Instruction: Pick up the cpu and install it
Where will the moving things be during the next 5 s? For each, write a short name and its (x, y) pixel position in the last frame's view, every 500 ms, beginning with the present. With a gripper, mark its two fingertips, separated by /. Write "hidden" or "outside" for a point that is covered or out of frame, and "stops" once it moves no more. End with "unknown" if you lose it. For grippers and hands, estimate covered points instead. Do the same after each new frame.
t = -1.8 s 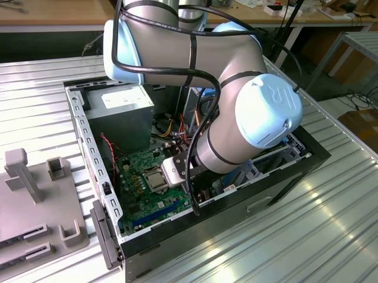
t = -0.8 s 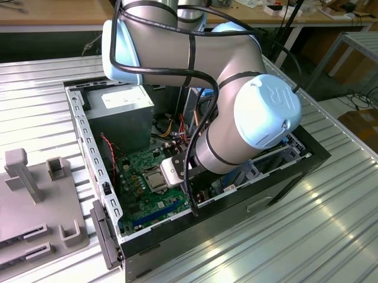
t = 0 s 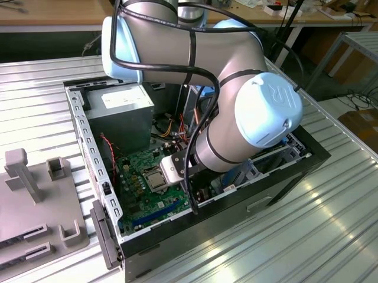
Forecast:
gripper: (178, 182)/(178, 182) (178, 181)/(178, 181) (178, 180)/(178, 180) (177, 179)/(178, 179) (177, 178)/(177, 178) (177, 176)/(177, 177) (177, 175)/(177, 176) (177, 174)/(177, 174) (177, 173)/(177, 173) stops

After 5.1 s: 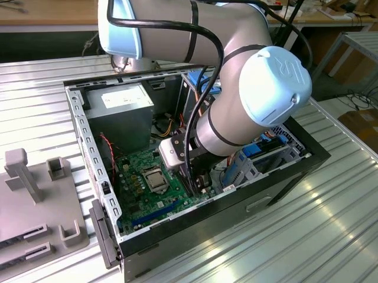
gripper: (177, 170)/(177, 171) (177, 170)/(177, 170) (177, 169)/(177, 169) (177, 169)/(177, 169) (176, 168)/(176, 168) (176, 167)/(176, 167) (176, 166)/(176, 166) (176, 165)/(176, 166) stops

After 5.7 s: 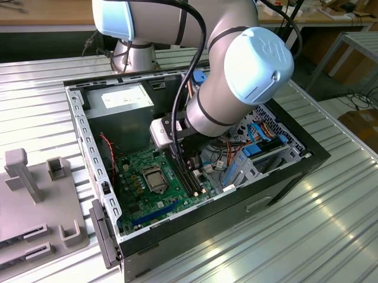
gripper: (170, 155)/(170, 155) (170, 153)/(170, 154) (169, 153)/(169, 153) (169, 152)/(169, 152) (168, 152)/(169, 152) (168, 151)/(168, 151) (168, 150)/(168, 150) (169, 150)/(169, 150) (170, 149)/(170, 149) (170, 148)/(170, 148) (169, 146)/(169, 146)

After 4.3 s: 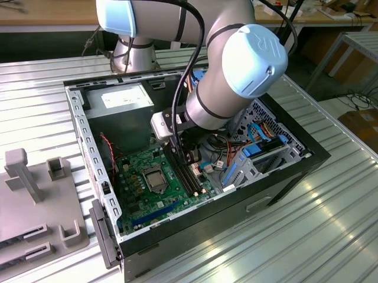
gripper: (170, 149)/(170, 149) (169, 147)/(169, 147) (168, 146)/(169, 146) (168, 144)/(168, 144) (167, 142)/(167, 142) (166, 140)/(166, 141) (166, 140)/(166, 140) (165, 140)/(166, 140) (164, 139)/(165, 140) stops

